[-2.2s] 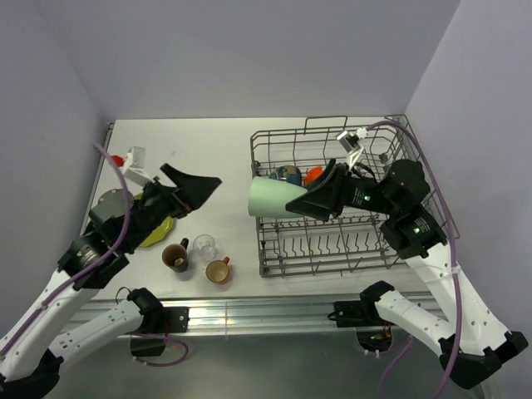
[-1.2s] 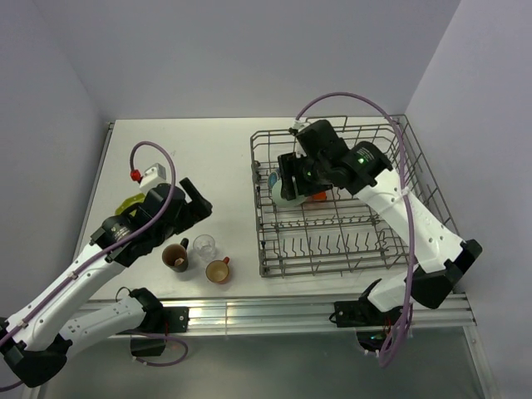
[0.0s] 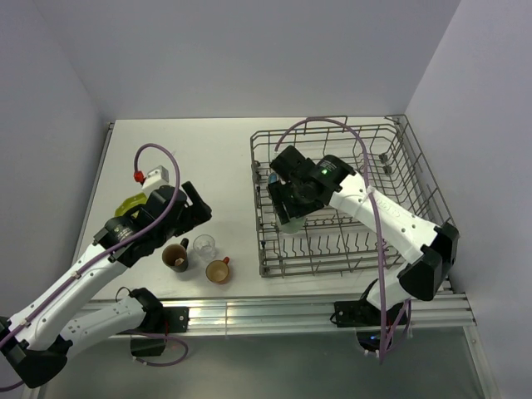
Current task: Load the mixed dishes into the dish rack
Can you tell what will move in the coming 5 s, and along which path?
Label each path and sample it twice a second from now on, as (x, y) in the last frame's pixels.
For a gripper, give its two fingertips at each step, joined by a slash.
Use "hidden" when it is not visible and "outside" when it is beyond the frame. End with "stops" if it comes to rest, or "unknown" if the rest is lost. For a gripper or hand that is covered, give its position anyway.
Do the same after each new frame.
clear drinking glass: (205, 248) (205, 248) (205, 248) (205, 248) (205, 247) (207, 239) (215, 210) (235, 209) (242, 214) (245, 216) (246, 215)
robot's left gripper: (182, 222)/(209, 208) (182, 229)/(210, 216) (185, 240)/(211, 228) (192, 241)/(215, 232) (201, 245)/(218, 238) (213, 244)/(214, 244) (220, 197)/(221, 197) (243, 209)/(244, 209) (243, 211)/(243, 211) stops
robot's right gripper: (283, 221)/(305, 212) (280, 221)/(301, 213) (279, 208)/(306, 198) (285, 203)/(314, 193) (288, 206)/(317, 196) (292, 205)/(321, 196) (286, 212)/(312, 203) (268, 217)/(278, 207) (263, 221)/(270, 212) (262, 218)/(264, 209) (254, 215)/(257, 208)

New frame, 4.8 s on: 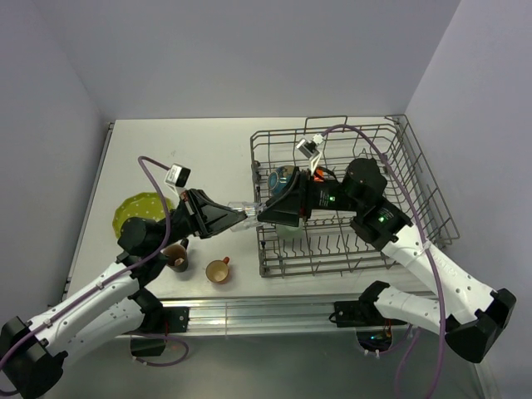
clear drinking glass: (246, 215) (247, 215) (256, 214) (282, 213) (291, 231) (293, 235) (292, 240) stops
small orange mug: (218, 271) (218, 271) (218, 271) (218, 271) (218, 271) (218, 271) (218, 271) (218, 271) (218, 271) (218, 271) (228, 263)
robot's left gripper: (245, 214)/(245, 214) (246, 214)/(245, 214) (244, 220)/(233, 224) (208, 215)/(227, 203) (202, 228)/(225, 216) (202, 230)/(225, 218) (201, 233)/(226, 221) (200, 259)/(224, 250) (201, 277)/(223, 271) (200, 283)/(219, 278) (211, 283)/(212, 283)
robot's right gripper: (258, 216)/(260, 208) (251, 215)/(253, 211) (254, 219)/(260, 215) (284, 218)/(297, 214) (287, 237)/(302, 232) (290, 239)/(307, 233) (288, 243)/(304, 237) (280, 239)/(308, 228) (288, 225)/(317, 214) (292, 225)/(321, 215) (295, 227)/(324, 216)

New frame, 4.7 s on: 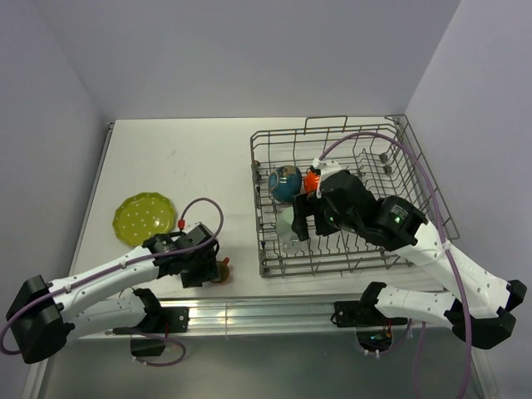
small orange mug: (218, 271) (235, 258) (252, 245) (262, 239) (263, 237) (264, 237) (267, 236) (267, 237) (263, 239) (273, 238) (298, 211)
robot's left gripper: (202, 284)/(219, 279) (215, 274)/(216, 274) (248, 239)/(248, 239) (262, 238)/(262, 238) (267, 237)/(267, 237) (270, 238)/(269, 237) (274, 238)/(273, 237) (274, 237)/(274, 236) (279, 244)/(269, 240) (262, 245)/(252, 241) (225, 218)/(236, 207)
robot's right gripper: (293, 227)/(323, 216) (294, 229)/(323, 218) (275, 251)/(289, 235) (271, 253)/(277, 234) (265, 249)/(268, 232) (262, 245)/(265, 229) (262, 240)/(265, 229) (262, 241)/(265, 227) (258, 246)/(261, 231) (268, 247)/(273, 232) (292, 212)/(310, 206)

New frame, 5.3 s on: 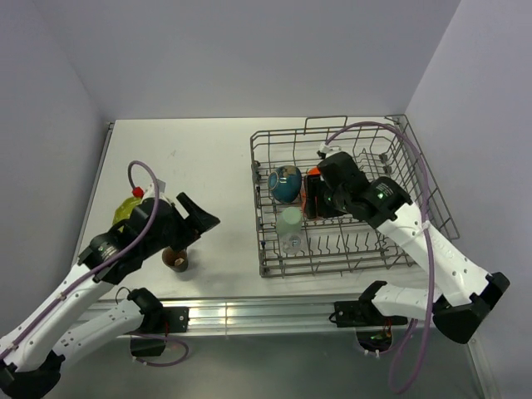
small orange mug: (313, 200) (321, 215) (319, 218) (319, 222) stops
black mug: (175, 257) (175, 257) (175, 257) (175, 257) (175, 257) (175, 257) (178, 252) (186, 239) (205, 190) (236, 205) (250, 214)
robot's left gripper: (199, 234)/(217, 219) (189, 248)/(209, 232) (188, 251)/(208, 235) (181, 263)/(203, 245) (176, 263)/(198, 247) (175, 249)/(194, 235) (185, 251)/(197, 243) (195, 241)/(196, 241) (207, 185)/(208, 185) (233, 202)/(233, 202) (245, 209)/(245, 209)
robot's right gripper: (307, 210)/(328, 207) (315, 218)/(335, 215) (310, 219)/(329, 216) (307, 220)/(332, 217) (304, 211)/(333, 207) (310, 204)/(340, 201) (314, 205)/(344, 202) (315, 204)/(345, 201) (284, 220)/(301, 211) (270, 218)/(276, 207) (258, 218)/(264, 207)

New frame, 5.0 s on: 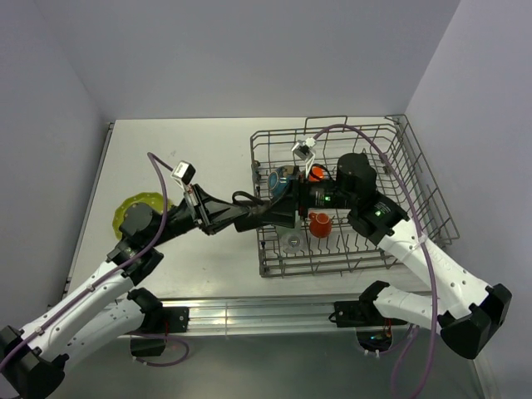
black mug: (251, 214) (254, 219) (275, 217) (313, 221) (325, 230) (323, 236) (322, 238) (322, 242) stops
robot's left gripper: (246, 209)/(246, 209) (254, 214)/(247, 204) (246, 228)/(248, 214) (210, 229)/(228, 213) (202, 233)/(223, 216) (195, 231)/(217, 214) (184, 234)/(207, 214) (172, 235)/(196, 213) (154, 231)/(177, 216) (155, 221)/(180, 211) (161, 221)/(185, 212)
robot's right gripper: (258, 218)/(264, 207) (257, 220)/(260, 211) (272, 221)/(282, 215) (314, 220)/(333, 217) (322, 233)/(343, 230) (317, 236)/(337, 233) (315, 239)/(335, 236) (308, 231)/(338, 227) (314, 218)/(343, 211) (318, 225)/(346, 215) (320, 228)/(348, 217)

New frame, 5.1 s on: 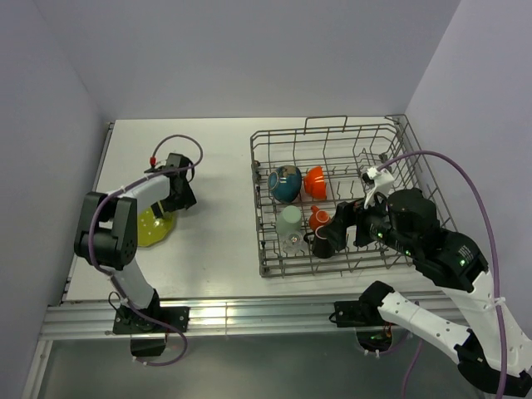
green polka-dot plate: (144, 219) (143, 221) (138, 223) (146, 222) (158, 219) (166, 218) (170, 218) (176, 216) (180, 219) (189, 229) (193, 230)
robot's left gripper: (162, 217)/(185, 208) (157, 211)/(175, 201) (158, 208)/(161, 207) (159, 212)/(159, 212) (175, 194)/(175, 194) (178, 191)/(178, 191) (181, 192)/(181, 192) (184, 191)/(184, 191) (186, 193)/(186, 193) (178, 202)/(195, 186) (151, 195)/(169, 176)
robot's right gripper: (320, 228)/(348, 217) (323, 226)/(351, 216) (324, 225)/(352, 214) (316, 224)/(343, 213) (280, 221)/(302, 208) (217, 230)/(240, 212) (186, 234)/(210, 216) (172, 228)/(192, 213) (185, 216)/(191, 212) (196, 226)/(201, 223) (203, 223)/(208, 219)

